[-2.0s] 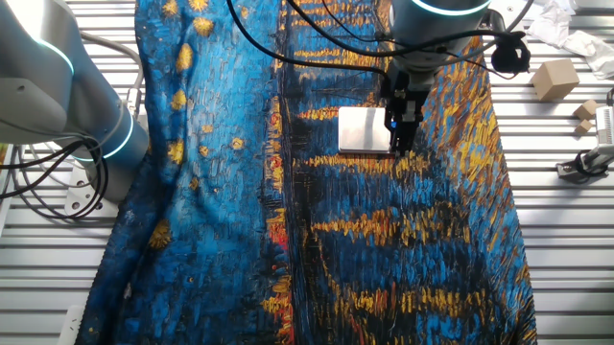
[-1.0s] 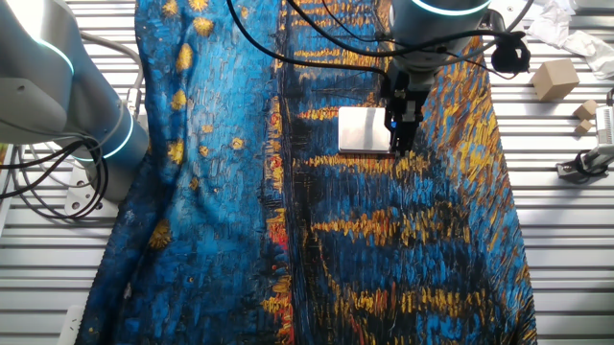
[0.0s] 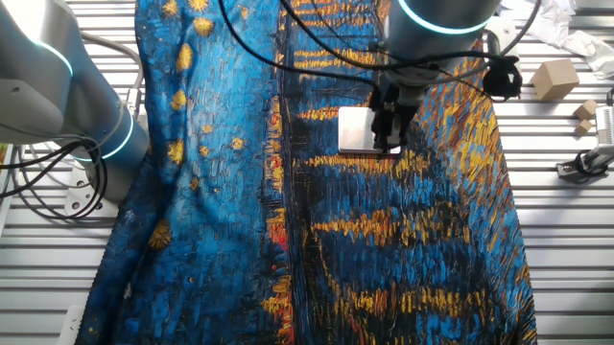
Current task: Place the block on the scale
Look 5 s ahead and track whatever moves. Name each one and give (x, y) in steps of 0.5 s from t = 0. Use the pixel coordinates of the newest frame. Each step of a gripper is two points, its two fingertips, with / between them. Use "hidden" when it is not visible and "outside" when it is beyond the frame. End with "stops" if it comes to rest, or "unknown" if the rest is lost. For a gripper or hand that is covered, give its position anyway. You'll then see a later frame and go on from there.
gripper: (379, 128)/(378, 152) (374, 159)/(374, 160) (363, 181)/(363, 181) (377, 157)/(377, 157) (399, 123)/(399, 123) (404, 117)/(404, 117) (403, 117)/(403, 117) (403, 117)/(403, 117) (402, 117)/(402, 117) (403, 117)/(403, 117) (418, 87)/(418, 87)

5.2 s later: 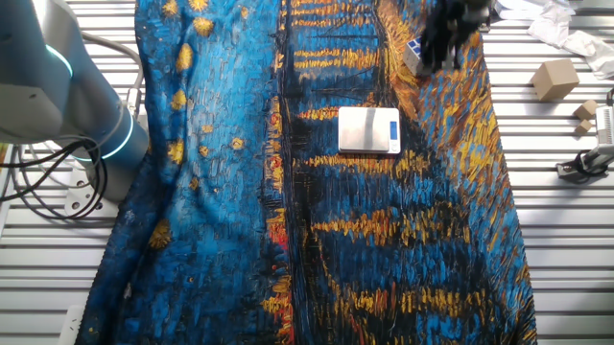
gripper: (419, 76)/(419, 76) (423, 48)/(423, 48) (425, 45)/(425, 45) (425, 46)/(425, 46) (427, 34)/(427, 34) (428, 20)/(428, 20) (423, 32)/(423, 32) (415, 46)/(415, 46) (417, 47)/(417, 47) (427, 47)/(427, 47) (426, 48)/(426, 48)

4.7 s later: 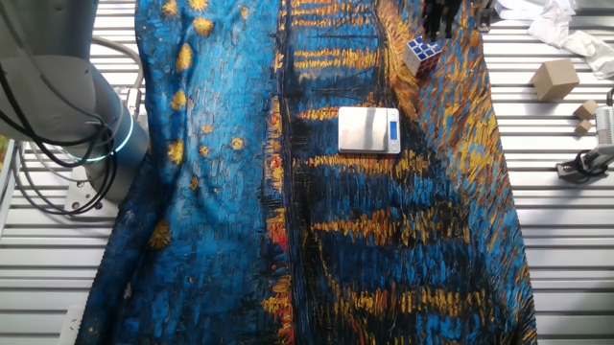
Rubik's cube: (422, 56) (422, 56) (422, 56) (422, 56) (422, 56) (422, 56) (423, 51) (424, 45) (418, 42) (405, 56) (397, 70)
gripper: (425, 48)/(425, 48) (426, 48)/(426, 48) (425, 40)/(426, 55) (423, 29)/(428, 62) (418, 29)/(431, 64) (413, 38)/(425, 69) (412, 42)/(422, 69) (416, 39)/(421, 58) (412, 34)/(417, 53) (399, 50)/(405, 70) (388, 66)/(394, 87)

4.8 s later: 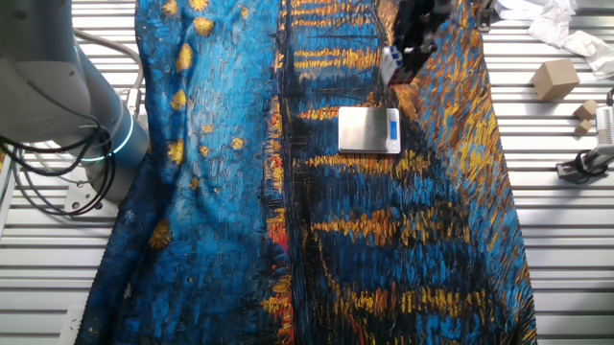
Rubik's cube: (399, 64) (394, 79) (391, 88) (392, 88) (392, 88) (392, 87) (388, 95) (384, 104) (380, 114) (379, 116) (378, 119)
gripper: (394, 58)/(400, 79) (387, 72)/(394, 93) (385, 81)/(393, 103) (385, 81)/(392, 103) (385, 80)/(391, 103) (388, 81)/(390, 103) (387, 82)/(389, 104) (378, 97)/(381, 119) (375, 105)/(378, 127) (373, 109)/(376, 131) (373, 110)/(375, 132)

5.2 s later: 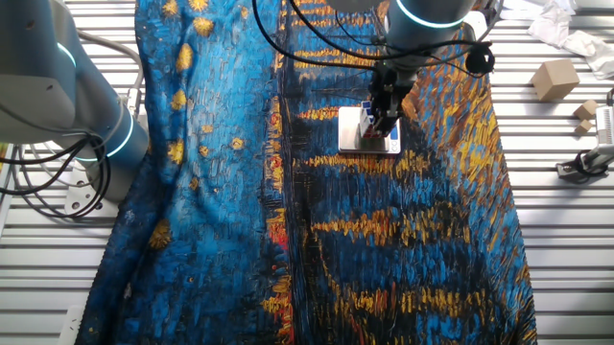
gripper: (373, 110)/(376, 132) (371, 111)/(374, 132) (369, 110)/(373, 132) (366, 96)/(373, 135) (365, 84)/(372, 119) (366, 84)/(371, 110) (368, 93)/(370, 99) stops

